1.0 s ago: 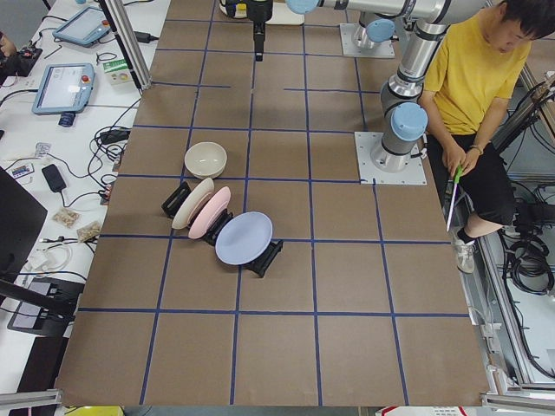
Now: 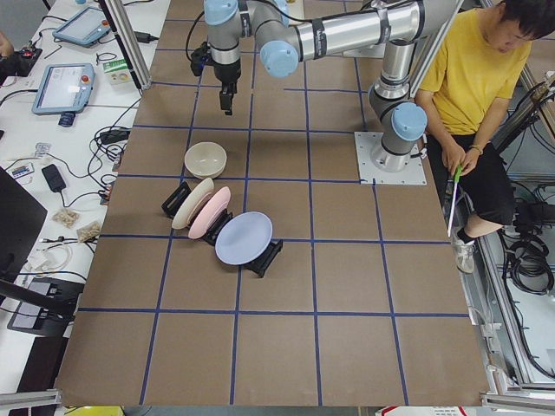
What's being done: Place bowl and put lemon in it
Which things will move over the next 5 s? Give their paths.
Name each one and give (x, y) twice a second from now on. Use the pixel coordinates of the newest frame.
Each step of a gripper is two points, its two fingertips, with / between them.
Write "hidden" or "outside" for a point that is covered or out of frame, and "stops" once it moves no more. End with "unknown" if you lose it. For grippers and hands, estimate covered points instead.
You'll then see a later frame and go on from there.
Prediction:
cream bowl: (206, 159) (206, 159) (206, 159) (206, 159) (206, 159) (207, 151) (209, 138) (216, 120) (230, 91) (236, 81) (239, 81)
right gripper: (228, 115)/(228, 110) (215, 149)/(215, 142) (206, 171)/(207, 164) (206, 174)/(207, 168) (206, 176)/(207, 171) (206, 169)/(207, 165) (205, 156)/(206, 152) (211, 136)/(211, 133) (228, 106)/(228, 102) (234, 93)/(234, 89) (235, 90)/(235, 86)

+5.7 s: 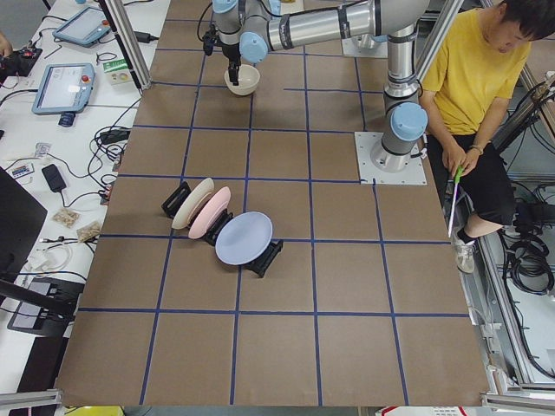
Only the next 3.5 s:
yellow lemon: hidden hidden (239, 62) (240, 70) (242, 78) stops
right gripper: (235, 86)/(235, 81) (243, 78)/(243, 73) (248, 72)/(248, 68) (249, 69)/(249, 65) stops
left gripper: outside outside (238, 66)/(239, 57) (238, 75)/(239, 66) (238, 84)/(239, 74) (237, 70)/(238, 62) (236, 53)/(237, 45) outside

